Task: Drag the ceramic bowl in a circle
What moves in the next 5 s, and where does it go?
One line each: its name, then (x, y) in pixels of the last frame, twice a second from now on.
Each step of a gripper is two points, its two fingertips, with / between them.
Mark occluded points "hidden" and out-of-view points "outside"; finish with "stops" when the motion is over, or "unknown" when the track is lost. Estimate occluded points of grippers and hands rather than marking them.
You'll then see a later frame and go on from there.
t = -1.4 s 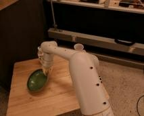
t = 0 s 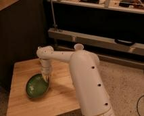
green ceramic bowl: (38, 86) (36, 90) (32, 92) (30, 91) (29, 87) (30, 83) (34, 85) (37, 86) (37, 91) (33, 95) (29, 95)
robot's right gripper: (49, 82)/(45, 84) (47, 84)/(44, 87) (44, 85)/(40, 88) (41, 83)/(37, 86) (38, 79)/(35, 81) (41, 75)/(37, 77) (46, 75)/(43, 77) (49, 79)/(45, 81) (48, 85)/(45, 87) (44, 87)/(41, 90) (39, 86)/(35, 89)

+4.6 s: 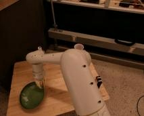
green ceramic bowl: (32, 95) (29, 94) (28, 89) (31, 84) (36, 80) (40, 84) (39, 90) (34, 94) (30, 95) (31, 87) (33, 83)
robot's right gripper: (43, 87)/(40, 90) (38, 85)/(35, 88) (37, 81)/(33, 83) (41, 76)/(37, 78) (47, 74)/(43, 76) (52, 78)/(48, 80) (51, 84)/(47, 86) (46, 88)/(42, 90) (41, 86)/(37, 88) (41, 79)/(37, 82) (44, 76)/(40, 78)

